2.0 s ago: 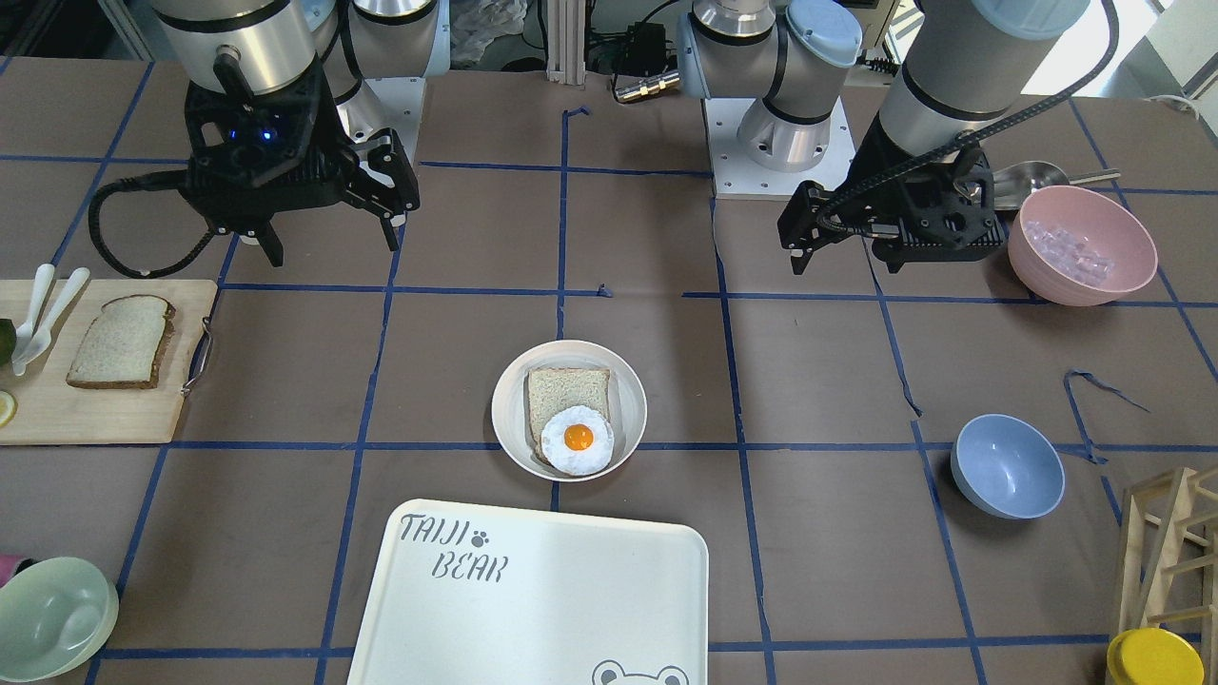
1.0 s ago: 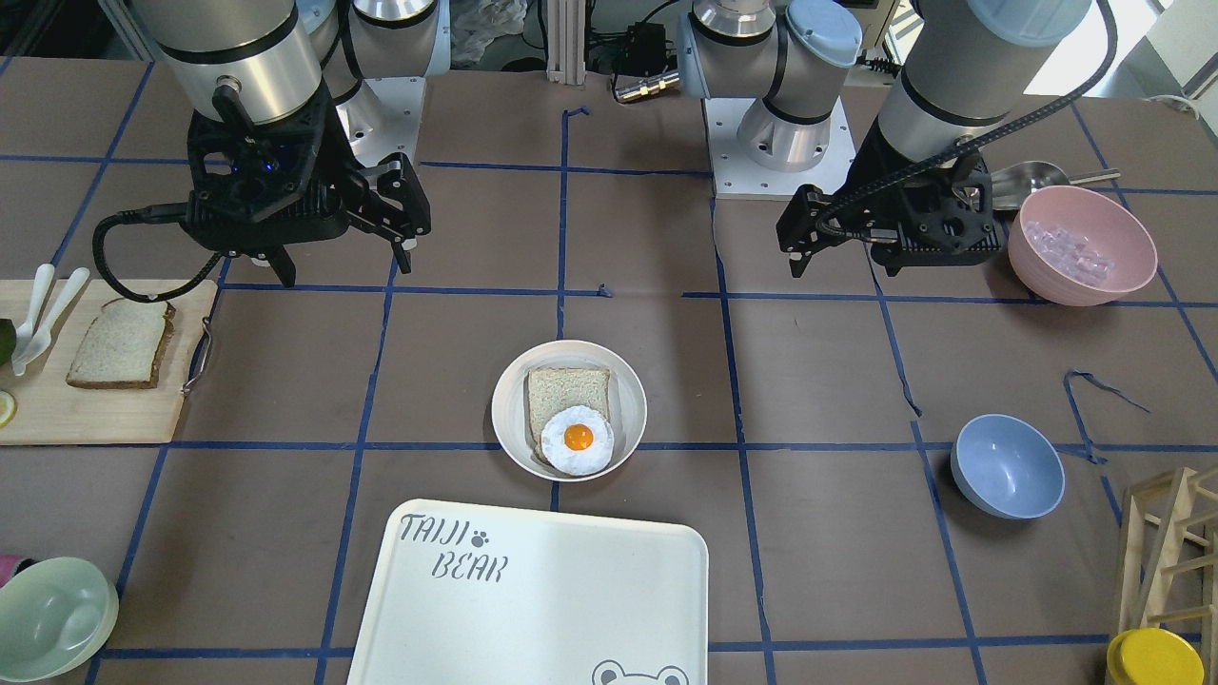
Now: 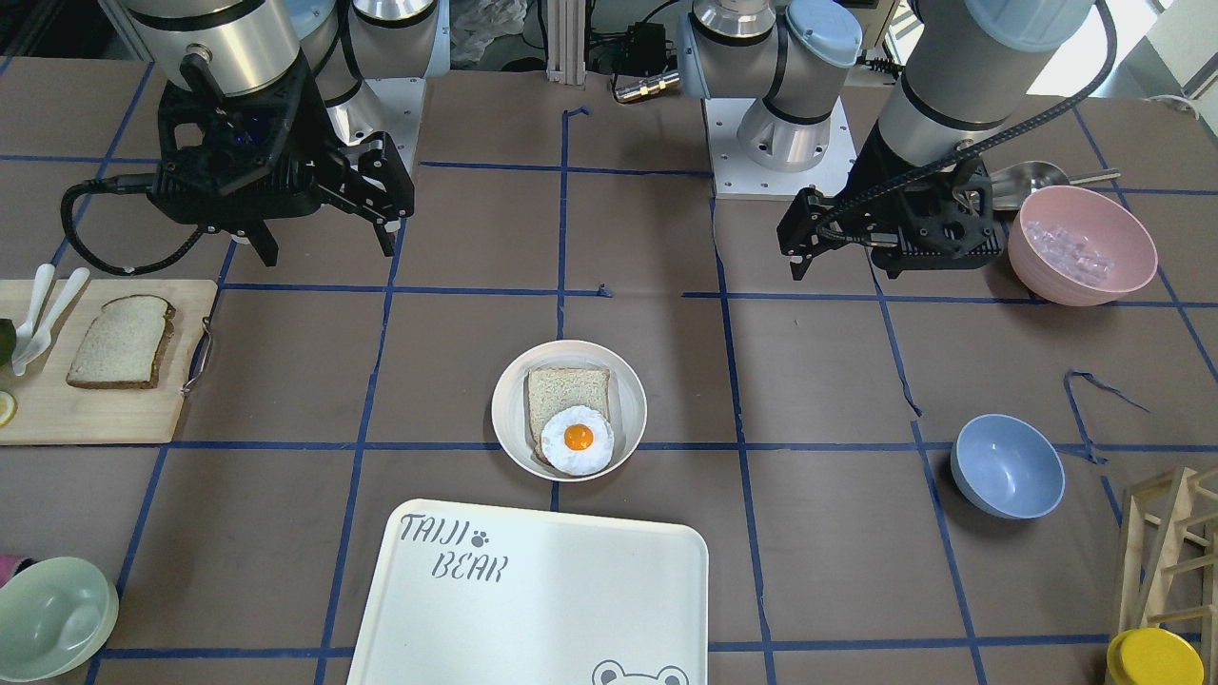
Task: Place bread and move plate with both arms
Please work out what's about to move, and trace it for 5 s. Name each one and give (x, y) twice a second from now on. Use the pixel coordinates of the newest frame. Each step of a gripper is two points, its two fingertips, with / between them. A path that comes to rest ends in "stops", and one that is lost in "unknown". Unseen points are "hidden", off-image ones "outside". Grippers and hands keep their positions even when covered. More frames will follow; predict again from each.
brown-crusted bread slice: (120, 341) (120, 341) (120, 341) (120, 341) (120, 341) (120, 341) (120, 341) (120, 341) (126, 341) (138, 341) (150, 341)
robot's right gripper: (387, 246)/(280, 254) (390, 243)/(285, 249) (381, 252)/(276, 257) (260, 289)/(166, 283) (181, 331)/(100, 318) (184, 341)/(113, 331) (181, 338)/(137, 332) (179, 339)/(145, 335) (165, 336)/(161, 336) (156, 330)/(154, 330) (154, 310)/(152, 309)

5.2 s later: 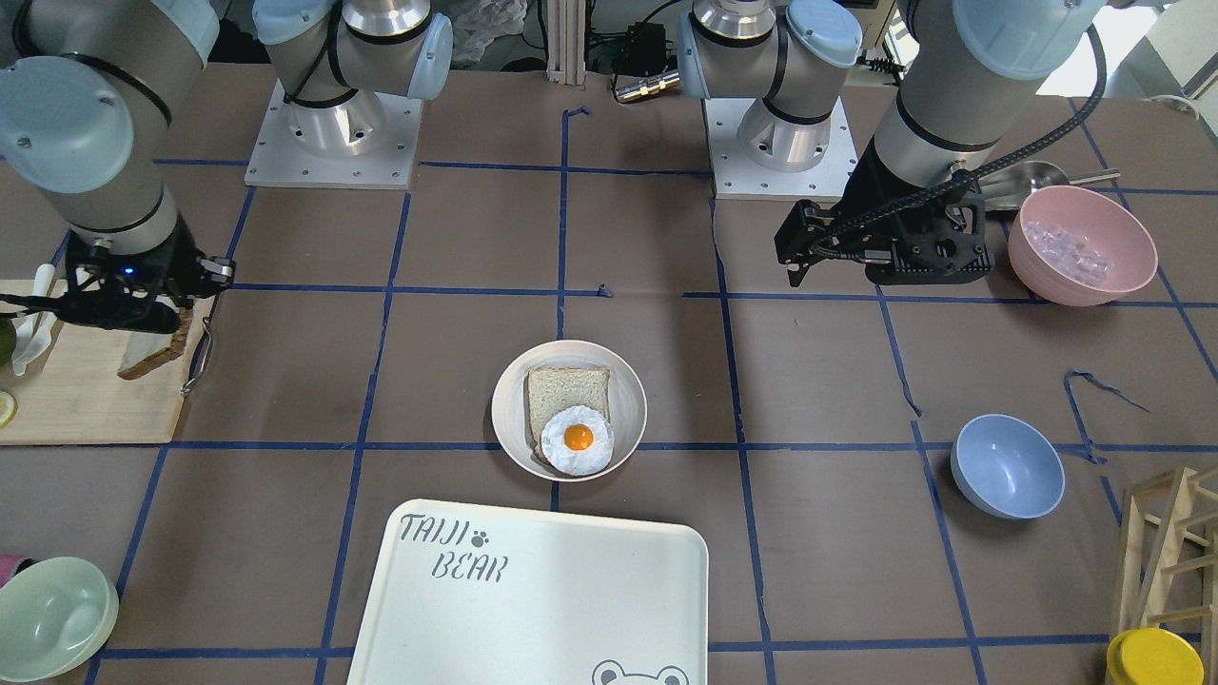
brown-crusted bread slice: (154, 341) (288, 364) (422, 388) (542, 409) (554, 407) (566, 405) stops
robot's left gripper: (879, 278)/(795, 280) (879, 277)/(795, 279) (879, 277)/(795, 279) (879, 277)/(794, 279) (876, 276)/(793, 278) (876, 276)/(792, 278) (873, 278)/(789, 280) (862, 284)/(782, 287) (819, 304)/(745, 314) (754, 339)/(686, 350) (699, 369)/(647, 374)
robot's right gripper: (184, 299)/(182, 299) (416, 304)/(414, 304) (547, 357)/(545, 357) (567, 370)/(565, 370) (582, 365)/(579, 365) (616, 367)/(569, 368) (562, 375)/(483, 380) (414, 286)/(322, 295) (364, 264)/(258, 272) stops

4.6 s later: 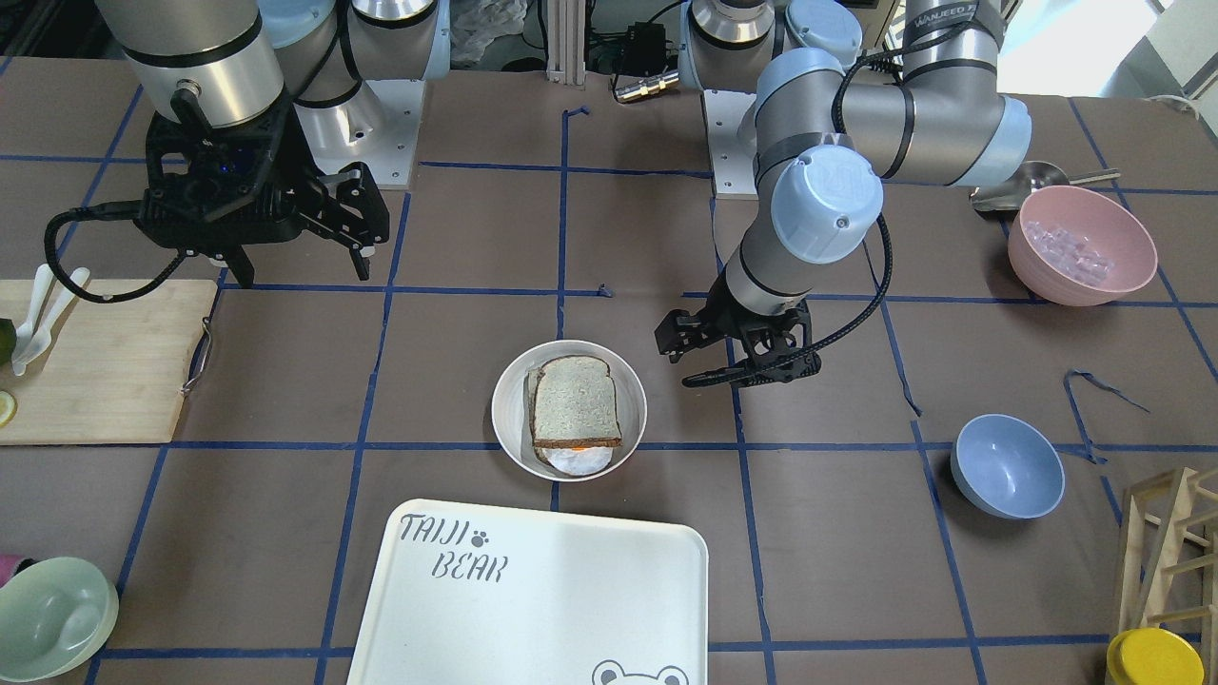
brown-crusted bread slice: (575, 403) (575, 403) (575, 403) (575, 403) (575, 403) (573, 413) (577, 422) (585, 457) (566, 540) (548, 617) (544, 619)
round white plate: (569, 409) (569, 409) (569, 409) (569, 409) (569, 409) (569, 420) (575, 430) (583, 463) (564, 542) (546, 615) (543, 617)
square toast base: (567, 407) (567, 407) (567, 407) (567, 407) (567, 407) (567, 418) (573, 428) (581, 462) (561, 543) (542, 619) (538, 621)
fried egg: (577, 440) (577, 440) (577, 440) (577, 440) (577, 440) (577, 453) (583, 467) (599, 474) hidden hidden hidden
robot's left gripper: (742, 345)/(676, 355) (690, 377)/(644, 381) (672, 403)/(628, 401) (662, 409)/(622, 406) (650, 413)/(629, 411) (637, 422)/(633, 422) (656, 424)/(653, 423) (678, 456)/(674, 455) (659, 561)/(655, 561) (635, 633)/(630, 632) (654, 630)/(603, 618)

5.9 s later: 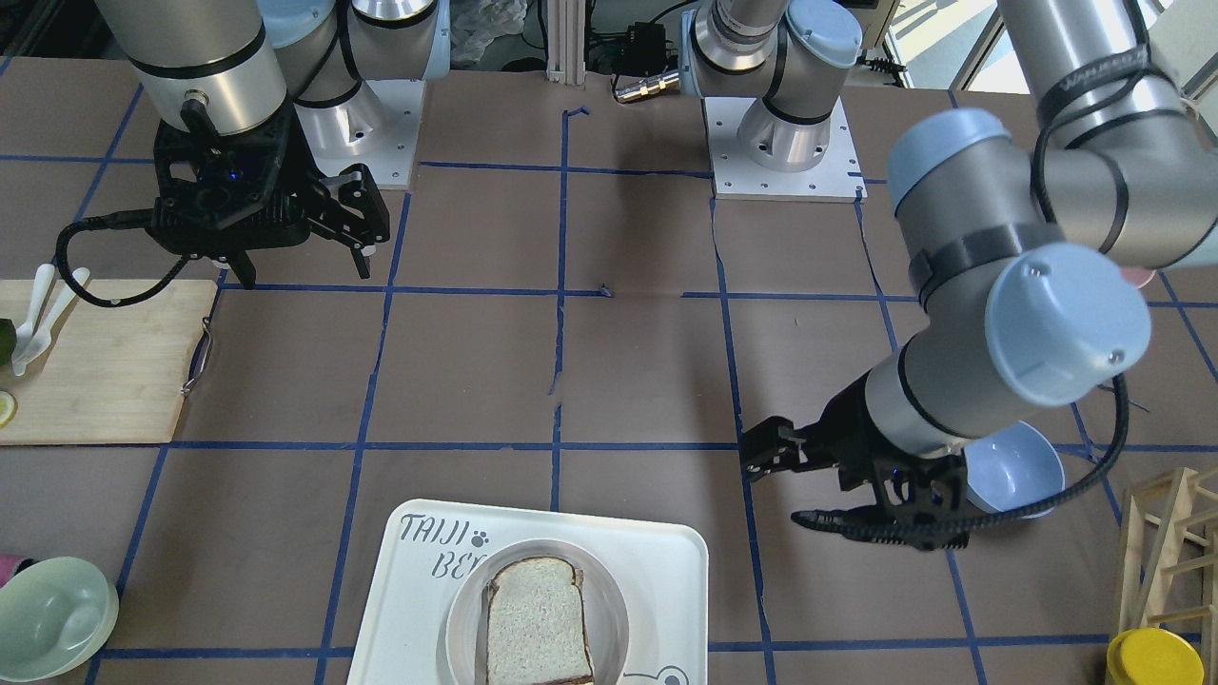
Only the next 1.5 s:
robot's left gripper: (836, 480)/(751, 472) (893, 352)/(806, 348) (895, 279)/(807, 276) (890, 260)/(804, 257)

